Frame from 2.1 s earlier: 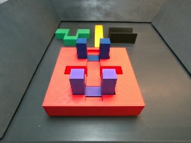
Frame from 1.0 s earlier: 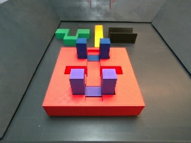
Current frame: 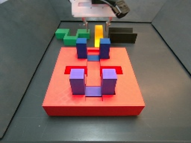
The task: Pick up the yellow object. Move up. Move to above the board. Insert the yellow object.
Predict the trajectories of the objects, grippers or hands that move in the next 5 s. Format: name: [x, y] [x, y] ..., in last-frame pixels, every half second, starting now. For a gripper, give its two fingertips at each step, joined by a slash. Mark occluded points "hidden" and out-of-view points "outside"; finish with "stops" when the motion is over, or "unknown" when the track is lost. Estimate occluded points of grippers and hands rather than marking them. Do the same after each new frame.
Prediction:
yellow bar: [99, 36] [99, 36] [99, 36] [98, 36] [97, 36] [95, 36] [93, 36] [94, 36] [95, 35] hidden hidden
gripper: [106, 31]/[88, 32] [105, 33]/[88, 34] [104, 37]/[86, 37] [102, 39]/[85, 39] [102, 39]/[85, 39] [102, 40]/[84, 39] [97, 39]/[89, 39] [97, 40]/[89, 40] [99, 38]/[91, 38] [99, 30]/[91, 30] [100, 1]/[91, 2]

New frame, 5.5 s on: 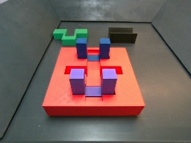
yellow bar: hidden hidden hidden [91, 1] [97, 27] [97, 46] [94, 53] [91, 54] [95, 61] [94, 68] [94, 73]
gripper: outside outside outside outside [106, 25]/[89, 24] [104, 47]/[89, 47] [102, 50]/[88, 49] [99, 51]/[84, 51] [102, 57]/[88, 57] [100, 67]/[87, 66] [100, 70]/[87, 69]

